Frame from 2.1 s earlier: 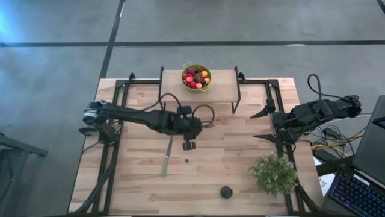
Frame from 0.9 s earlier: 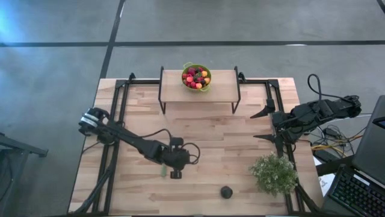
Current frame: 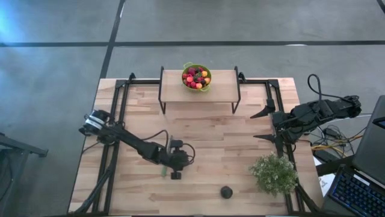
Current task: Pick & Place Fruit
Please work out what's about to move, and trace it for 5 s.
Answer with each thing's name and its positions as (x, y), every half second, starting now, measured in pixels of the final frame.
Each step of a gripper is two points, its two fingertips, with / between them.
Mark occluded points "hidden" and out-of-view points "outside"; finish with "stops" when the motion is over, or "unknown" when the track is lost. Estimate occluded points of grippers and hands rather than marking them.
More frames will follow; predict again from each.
robot's left gripper: (192, 162)/(192, 168) (191, 162)/(191, 168) (191, 164)/(191, 167) (198, 165)/(198, 168) (207, 156)/(207, 159) (213, 132)/(214, 136) (210, 102)/(211, 106) (200, 78)/(201, 81) (194, 73)/(196, 75) (192, 73)/(196, 78) (190, 70)/(194, 76)

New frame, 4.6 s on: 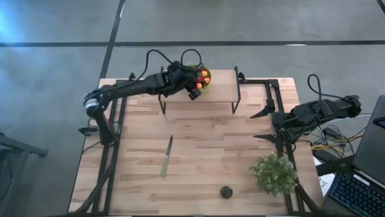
robot's left gripper: (192, 73)/(196, 78) (189, 70)/(194, 76) (184, 90)/(188, 97) (175, 111)/(178, 118) (173, 124)/(175, 131) (172, 133)/(172, 141) (165, 132)/(165, 140) (161, 131)/(160, 139) stops
robot's right gripper: (253, 136)/(250, 119) (253, 136)/(250, 119) (253, 136)/(250, 119) (250, 132)/(248, 113) (240, 135)/(238, 116) (227, 142)/(225, 123) (220, 148)/(218, 131) (216, 158)/(216, 140) (215, 170)/(216, 153) (220, 184)/(223, 168) (223, 192)/(227, 176)

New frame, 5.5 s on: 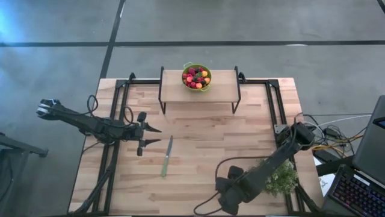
dark avocado: hidden hidden hidden hidden hidden hidden hidden hidden hidden (204, 125) (203, 113)
robot's right gripper: (225, 199)/(228, 183) (225, 200)/(228, 184) (225, 199)/(228, 184) (225, 197)/(227, 186) (224, 195)/(226, 184) (223, 192)/(224, 182) (221, 190)/(222, 179) (217, 184)/(218, 173) (211, 163)/(211, 152) (205, 140)/(206, 129) (200, 121)/(202, 110)

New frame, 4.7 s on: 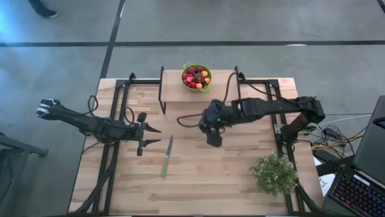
dark avocado: (204, 125) (203, 105) (202, 87) (200, 78) stops
robot's right gripper: (203, 132)/(204, 122) (199, 110)/(201, 100) (198, 91)/(202, 82) (195, 83)/(199, 75) (193, 83)/(197, 75) (193, 82)/(198, 74) (194, 81)/(201, 71) (202, 89)/(206, 79) (214, 105)/(216, 99) (219, 116)/(219, 115) (228, 122)/(228, 121)

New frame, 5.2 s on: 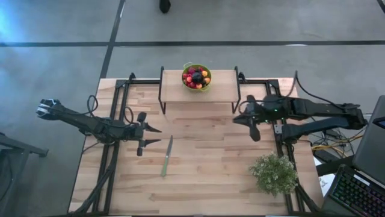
green-handled knife: (167, 156) (167, 156) (167, 156) (167, 156) (167, 156) (167, 156) (169, 157) (173, 157) (174, 157) (177, 156) (182, 155)
robot's left gripper: (161, 132)/(160, 139) (163, 139)/(161, 147) (166, 151)/(164, 159) (162, 160)/(165, 166) (163, 164)/(168, 169) (165, 166)/(170, 170) (166, 167)/(170, 171) (169, 168)/(170, 169) (170, 166)/(170, 166) (171, 166)/(172, 167) (177, 164)/(178, 165)
robot's right gripper: (232, 122)/(232, 121) (240, 120)/(240, 118) (240, 121)/(240, 117) (239, 122)/(238, 117) (238, 123)/(237, 116) (238, 120)/(237, 116) (238, 119)/(237, 117) (238, 119)/(237, 118) (231, 127)/(231, 125) (214, 141)/(213, 137) (202, 147)/(200, 142)

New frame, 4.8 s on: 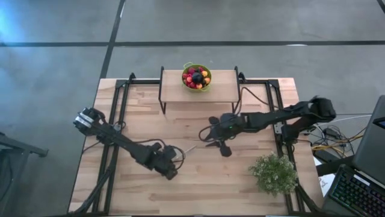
green-handled knife: (180, 156) (184, 155) (188, 154) (188, 154) (190, 154) (196, 154) (201, 153) (206, 151) (208, 145) (206, 138) (206, 135)
robot's left gripper: (174, 165)/(175, 166) (179, 162)/(180, 162) (182, 161)/(183, 162) (183, 161)/(183, 162) (183, 161)/(183, 162) (183, 161)/(184, 162) (183, 155)/(185, 162) (181, 143)/(183, 151) (185, 139)/(186, 148) (191, 137)/(192, 143) (192, 138)/(192, 141)
robot's right gripper: (206, 146)/(204, 141) (198, 151)/(196, 145) (194, 156)/(192, 150) (194, 156)/(192, 152) (194, 154)/(193, 154) (196, 153)/(196, 153) (204, 151)/(204, 151) (212, 147)/(212, 147) (216, 140)/(216, 140) (213, 131)/(213, 131) (211, 128)/(211, 128)

